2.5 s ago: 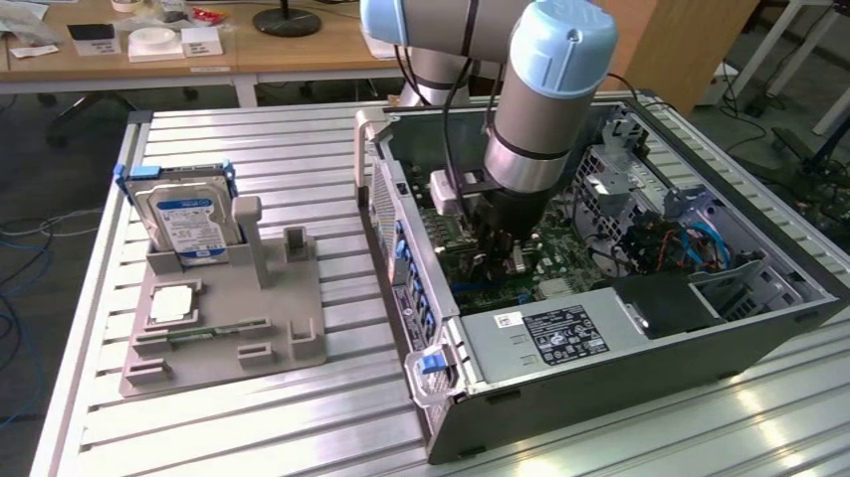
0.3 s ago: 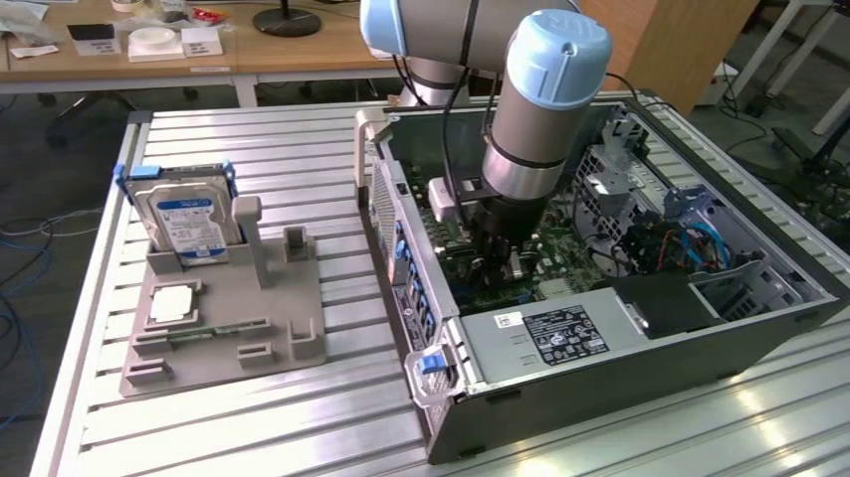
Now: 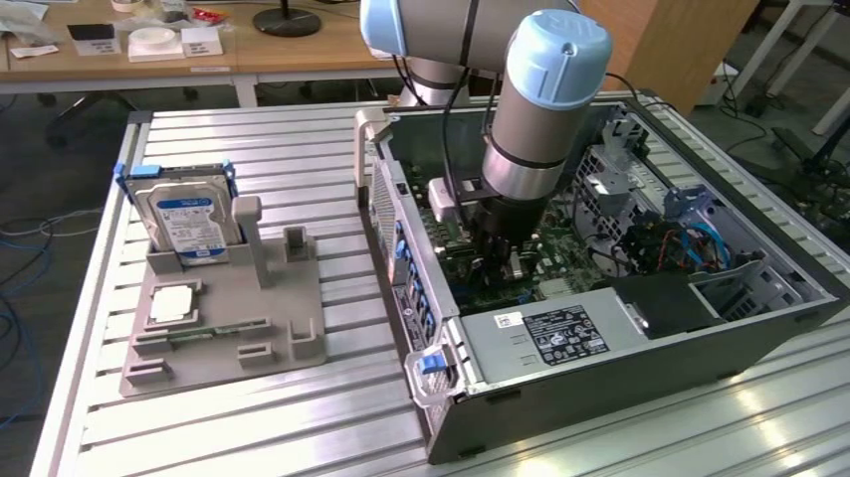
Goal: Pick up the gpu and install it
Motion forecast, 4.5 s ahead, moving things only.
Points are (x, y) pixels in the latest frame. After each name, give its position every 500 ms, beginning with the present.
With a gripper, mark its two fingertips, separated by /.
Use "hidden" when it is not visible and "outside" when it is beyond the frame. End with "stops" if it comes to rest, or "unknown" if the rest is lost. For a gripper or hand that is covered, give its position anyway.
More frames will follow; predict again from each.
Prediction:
gripper: (480, 277)/(485, 289) (480, 277)/(484, 289) (479, 275)/(486, 290) (482, 268)/(488, 283) (486, 258)/(492, 273) (489, 247)/(496, 263) (492, 237)/(499, 253) (493, 237)/(499, 252) (496, 243)/(497, 246) (496, 244)/(496, 245)

